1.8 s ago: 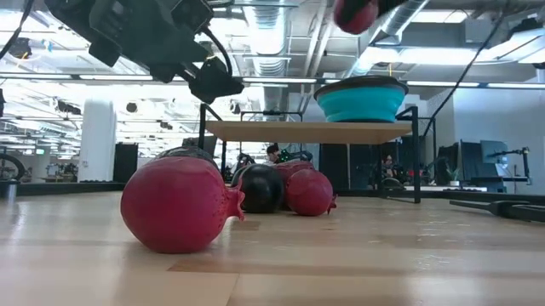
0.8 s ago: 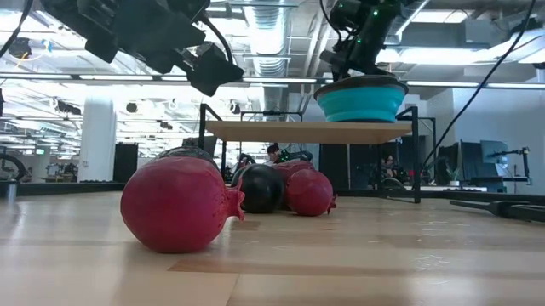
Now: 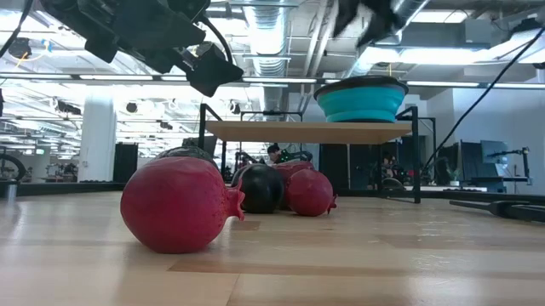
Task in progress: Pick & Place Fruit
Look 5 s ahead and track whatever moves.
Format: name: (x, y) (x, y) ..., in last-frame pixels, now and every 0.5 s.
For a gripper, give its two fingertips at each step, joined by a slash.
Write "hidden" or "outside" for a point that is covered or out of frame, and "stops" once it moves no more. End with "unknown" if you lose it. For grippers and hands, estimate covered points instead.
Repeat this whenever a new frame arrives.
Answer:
red pomegranate: (309, 193) (309, 193) (308, 193) (307, 192) (308, 193) (336, 84) (360, 38) hidden hidden hidden hidden
robot's right gripper: (332, 38)/(354, 48) (320, 24)/(339, 43) (331, 193)/(347, 178) (302, 214)/(311, 209) (297, 199)/(304, 206) (305, 120)/(309, 136) (361, 24)/(360, 17) (373, 89)/(364, 82) (375, 95)/(362, 88) (371, 61)/(365, 49) outside

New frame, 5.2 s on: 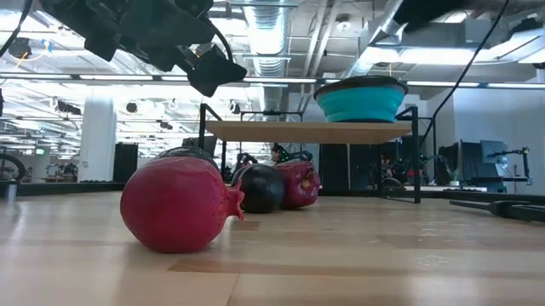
red bell pepper: (292, 184) (292, 184) (292, 184) (292, 184) (292, 184) (292, 183) (291, 183) (294, 183) (312, 130) (354, 78) (394, 57)
robot's left gripper: (243, 72)/(212, 38) (244, 72)/(213, 37) (243, 72)/(212, 37) (243, 79)/(216, 46) (227, 135)/(216, 124) (242, 170)/(236, 166) (262, 184)/(259, 182) (262, 183)/(260, 181) (237, 148)/(233, 141) (206, 128)/(199, 118) (206, 132)/(199, 123)
robot's right gripper: (393, 22)/(403, 32) (313, 14)/(320, 53) (290, 90)/(295, 105) (315, 177)/(333, 179) (282, 204)/(306, 206) (279, 201)/(303, 202) (278, 199)/(300, 197) (271, 195)/(301, 193) (292, 163)/(311, 165) (357, 32)/(374, 40) (387, 59)/(403, 60)

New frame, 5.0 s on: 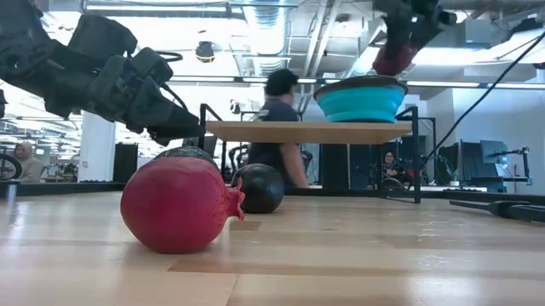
red bell pepper: (394, 57) (387, 77) (386, 81) (386, 81) (386, 81) (386, 81) hidden hidden hidden hidden hidden
smooth black plum: (258, 189) (258, 189) (258, 189) (258, 189) (258, 189) (247, 189) (235, 186) (241, 123) (241, 27) (231, 1) (228, 1)
robot's left gripper: (206, 132)/(199, 123) (206, 132)/(199, 123) (206, 131)/(199, 122) (203, 129)/(194, 118) (204, 129)/(196, 119) (203, 130)/(195, 120) (203, 131)/(195, 120) (182, 59)/(155, 48) outside outside outside/(249, 1)
robot's right gripper: (387, 59)/(403, 60) (376, 64)/(396, 68) (360, 44)/(378, 47) (322, 38)/(334, 42) (282, 167)/(299, 155) (235, 176)/(251, 175) (228, 188)/(242, 186) (218, 116)/(226, 138) (243, 4)/(238, 41) outside/(226, 7) outside/(226, 9)

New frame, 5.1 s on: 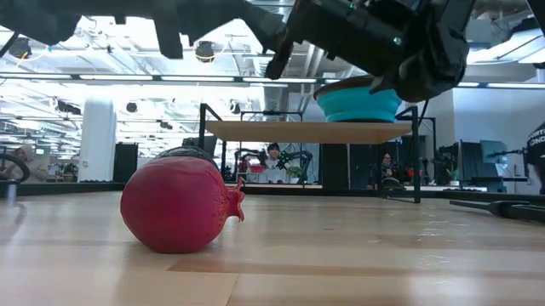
smooth black plum: (227, 1) (229, 0) (229, 0) (227, 1) (221, 11) hidden hidden hidden hidden hidden (331, 82)
robot's left gripper: outside/(248, 6) outside outside outside outside/(235, 9) (263, 9)/(267, 3) (329, 26)/(340, 19) (330, 72)/(342, 65) (329, 70)/(344, 62) (290, 5)/outside (172, 19)/outside
robot's right gripper: outside outside/(227, 6) outside/(228, 12) outside/(221, 15) (216, 18)/(209, 76) (248, 73)/(263, 120) (335, 75)/(361, 104) (303, 97)/(334, 124) (299, 94)/(331, 120) (284, 101)/(315, 129) (220, 54)/(242, 98)

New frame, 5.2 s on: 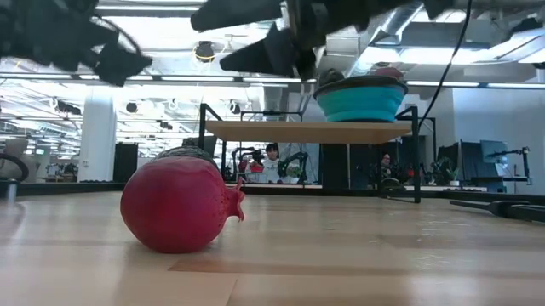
small orange: hidden hidden hidden hidden hidden (210, 165) (282, 101) (353, 37) hidden hidden hidden
robot's left gripper: (152, 61)/(122, 40) (146, 92)/(117, 68) (153, 85)/(123, 60) stops
robot's right gripper: (192, 26)/(220, 66) (138, 28)/(184, 68) (139, 90)/(180, 110) (145, 160)/(174, 170) (157, 176)/(171, 181) (194, 153)/(201, 155) (281, 93)/(285, 95) (348, 26)/(354, 30) (360, 69)/(367, 72) (352, 71)/(370, 78) outside/(331, 10)

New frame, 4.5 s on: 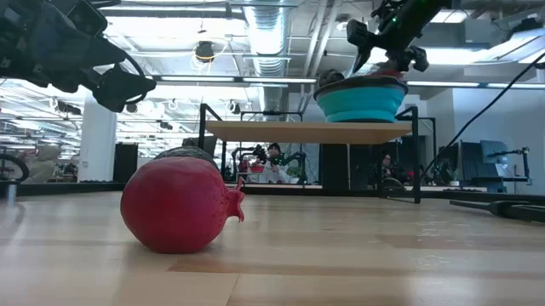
dark bumpy avocado: (185, 178) (185, 178) (185, 178) (185, 178) (185, 178) (178, 179) (166, 182) (190, 143) (234, 114) (278, 115) (335, 2)
robot's left gripper: (155, 84)/(127, 58) (155, 84)/(127, 57) (157, 84)/(131, 58) (157, 83)/(132, 57) (157, 83)/(131, 58) (154, 91)/(128, 67) stops
robot's right gripper: (352, 71)/(370, 78) outside/(331, 10) outside/(268, 7) (198, 13)/(206, 46) (175, 87)/(160, 101) (162, 149)/(140, 141) (179, 185)/(165, 175) (205, 134)/(206, 139) (233, 106)/(236, 111) (275, 116)/(280, 123) outside/(344, 5)

